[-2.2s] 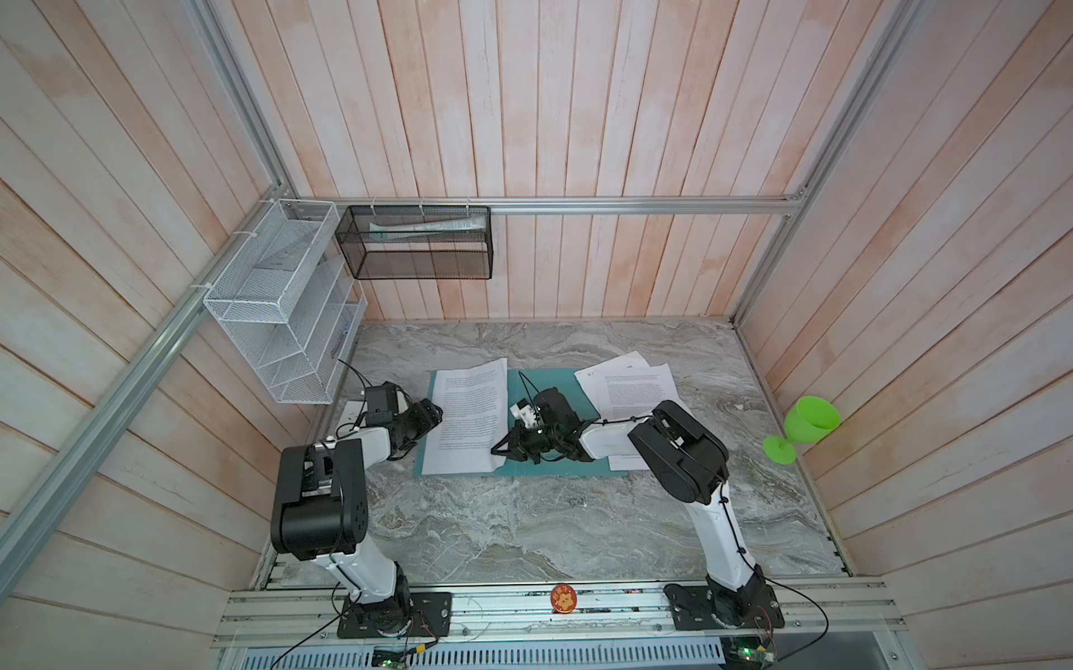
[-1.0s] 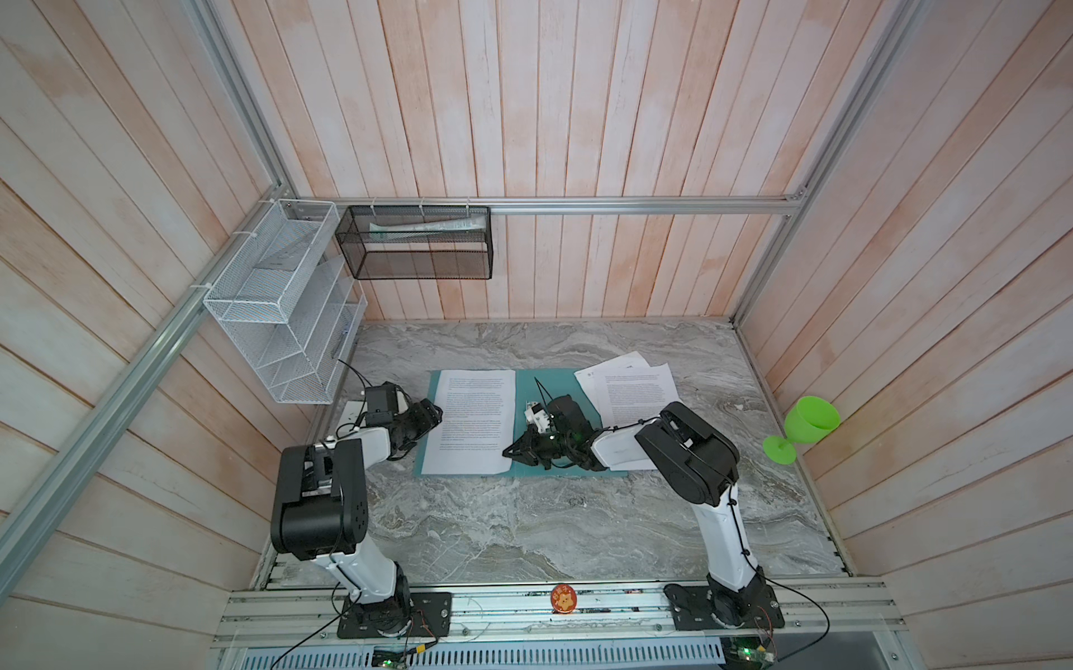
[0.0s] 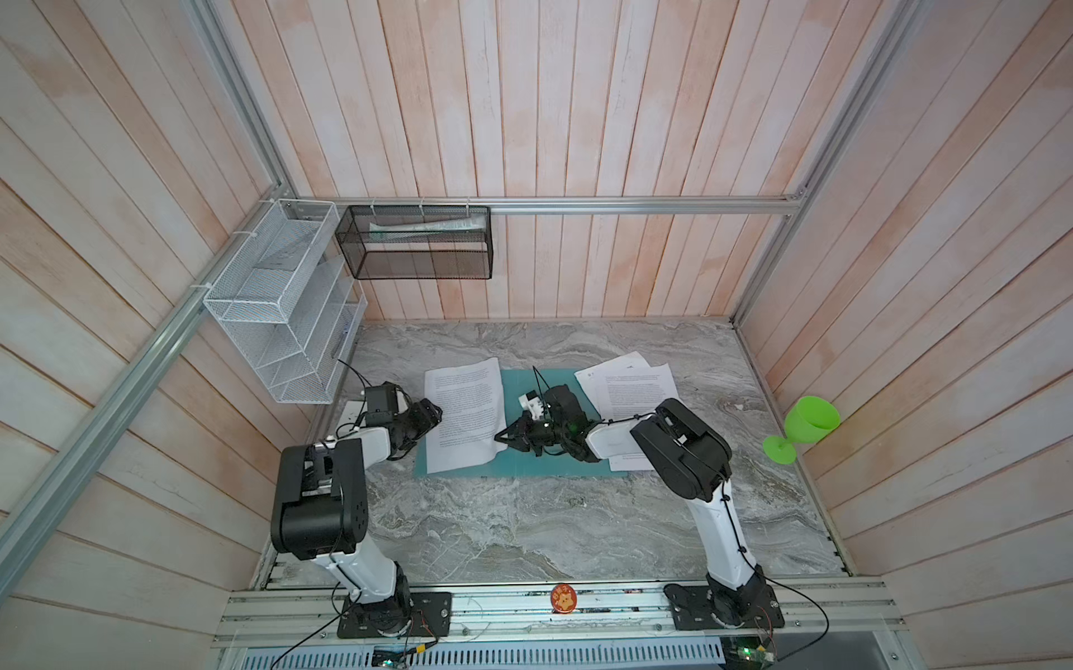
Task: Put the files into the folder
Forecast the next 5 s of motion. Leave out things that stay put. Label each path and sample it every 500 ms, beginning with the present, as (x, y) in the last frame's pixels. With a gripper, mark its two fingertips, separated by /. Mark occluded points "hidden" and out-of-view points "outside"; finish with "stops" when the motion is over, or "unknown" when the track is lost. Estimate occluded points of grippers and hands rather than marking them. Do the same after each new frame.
robot's right gripper: (495, 438)/(495, 438) (503, 419)/(503, 419) (490, 447)/(490, 447) (483, 455)/(483, 455) (489, 455)/(497, 465) (518, 379)/(529, 386) (509, 380)/(518, 383) (506, 394)/(514, 397) (502, 402)/(509, 405) (500, 430)/(506, 432) (504, 444)/(504, 444)

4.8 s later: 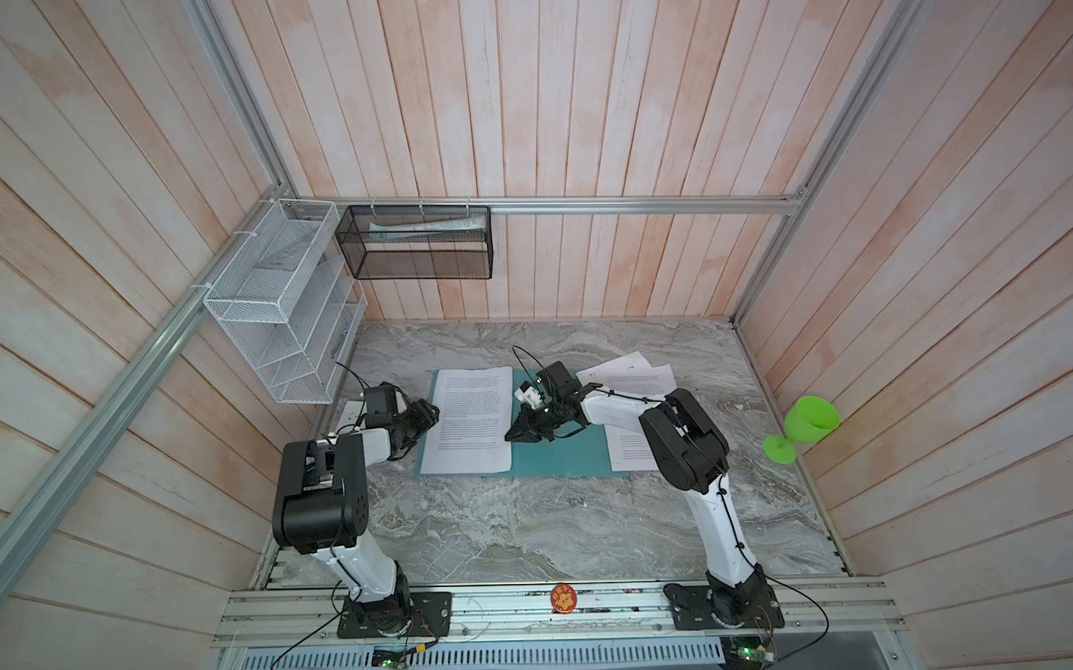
robot's right gripper: (505, 439)/(506, 439) (503, 449)/(503, 449) (490, 452)/(490, 452) (488, 453)/(489, 454) (507, 442)/(516, 443) (516, 441)/(521, 442) (511, 438)/(516, 438) (507, 447)/(507, 447) (501, 452)/(501, 452) (508, 442)/(515, 443) (516, 425)/(543, 429)

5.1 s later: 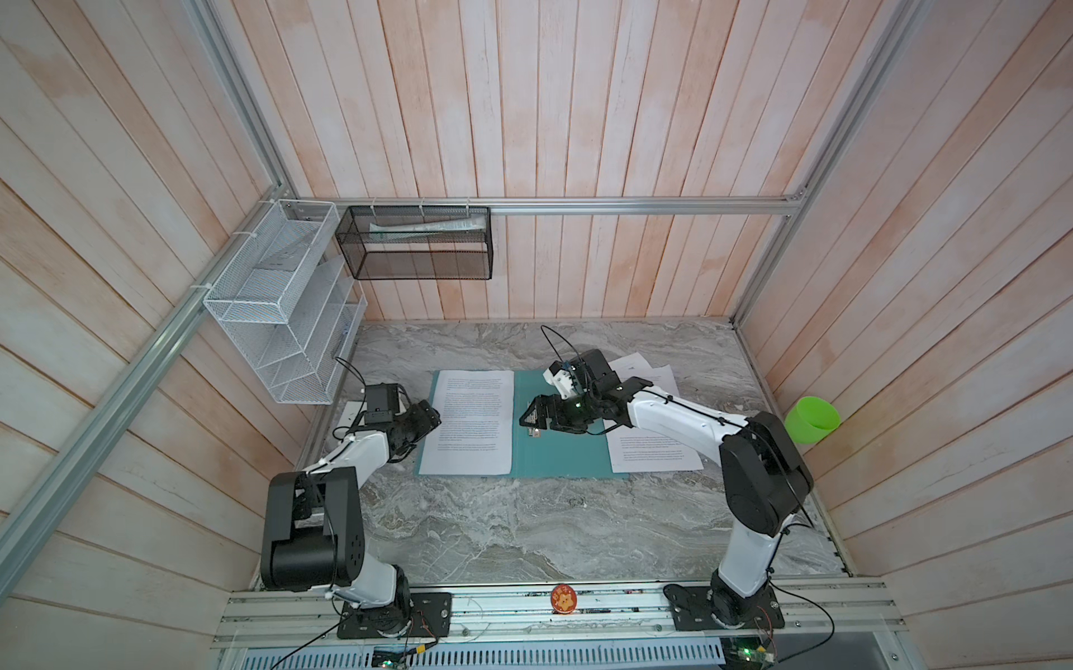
robot's left gripper: (415, 433)/(438, 414) (482, 400)/(506, 393) (472, 461)/(484, 458) (475, 458)/(485, 455) (474, 458)/(485, 455) (475, 458)/(485, 455) (475, 458)/(485, 455) (475, 458)/(485, 455) (478, 454)/(485, 451) (482, 448)/(489, 446) (483, 447)/(490, 444)
robot's right gripper: (522, 421)/(549, 425) (569, 394)/(579, 394) (539, 430)/(542, 429) (529, 423)/(532, 423) (530, 428)/(533, 429) (529, 431)/(531, 431) (528, 432)/(531, 432) (527, 432)/(528, 432) (530, 430)/(530, 430) (537, 425)/(537, 425) (537, 418)/(537, 418)

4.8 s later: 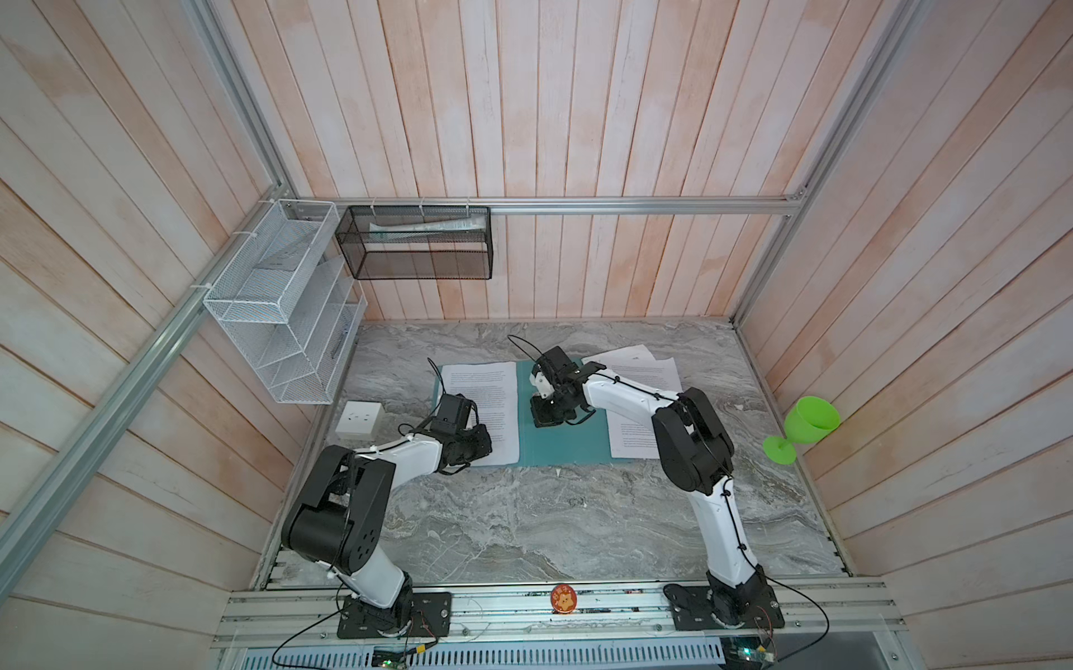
white printed sheet: (647, 407) (647, 407) (647, 407) (647, 407) (647, 407) (647, 407) (647, 407) (647, 407) (644, 408) (629, 414) (613, 420)
robot's left gripper: (483, 447)/(489, 445) (483, 447)/(490, 444) (483, 447)/(490, 444) (481, 447)/(488, 444) (474, 418)/(496, 413) (496, 390)/(517, 388) (500, 403)/(521, 400) (502, 407)/(523, 403) (502, 408)/(523, 404) (502, 414)/(523, 410) (502, 417)/(522, 413)
robot's right gripper: (537, 422)/(537, 422) (535, 409)/(544, 411) (535, 418)/(535, 418) (526, 369)/(526, 369) (620, 333)/(635, 336) (689, 357)/(697, 362) (677, 361)/(684, 366) (669, 365)/(675, 369) (664, 359)/(668, 362) (652, 369)/(655, 371) (641, 381)/(641, 381)

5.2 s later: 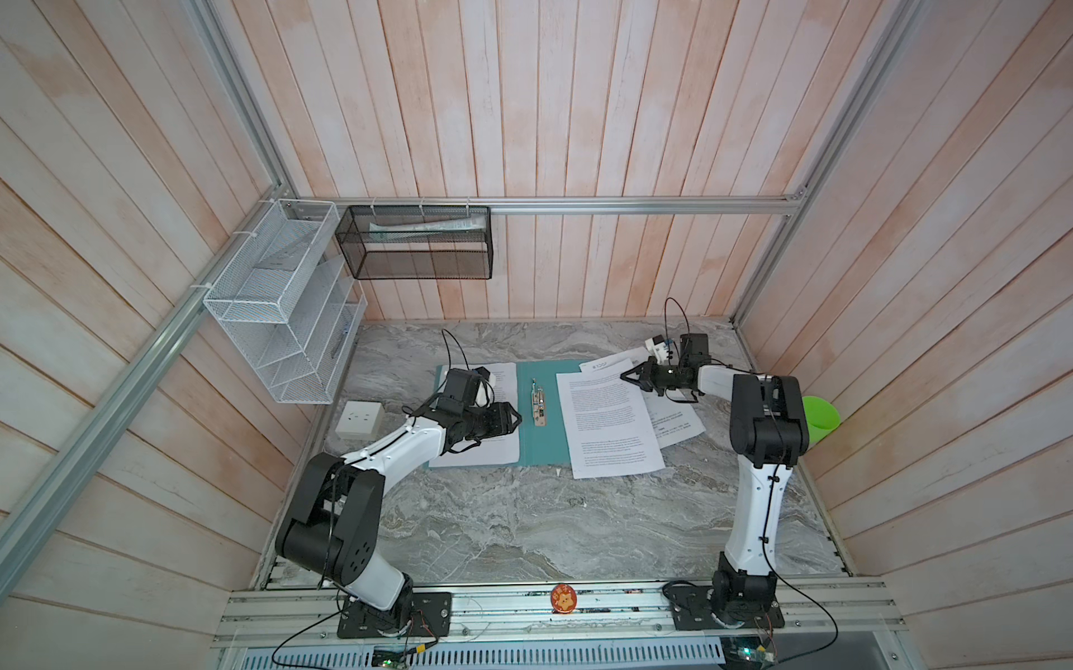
white printed sheet: (607, 422) (592, 400) (587, 397) (585, 396) (580, 386) (576, 384) (580, 401) (580, 411) stops
robot's right gripper: (622, 376)/(622, 376) (608, 351)/(608, 351) (600, 353)/(600, 353) (593, 347)/(593, 347) (592, 336)/(592, 336) (587, 332)/(587, 332) (591, 351)/(591, 351) (596, 365)/(596, 365) (601, 353)/(606, 370) (593, 386)/(601, 388) (575, 475)/(581, 474)

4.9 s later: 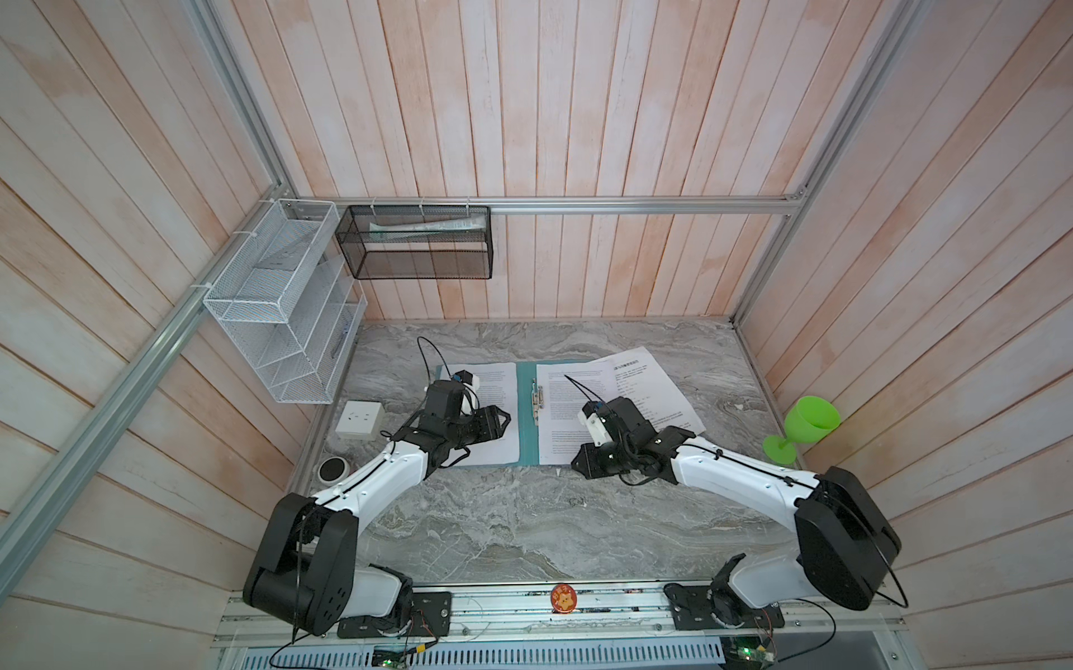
robot's right gripper: (573, 465)/(578, 464) (579, 488)/(584, 487) (574, 468)/(579, 467) (579, 451)/(591, 447) (602, 379)/(618, 382) (599, 369)/(615, 372) (597, 369)/(613, 371) (589, 366)/(605, 368) (672, 353)/(686, 357) (679, 382)/(689, 387) (665, 388)/(671, 393)

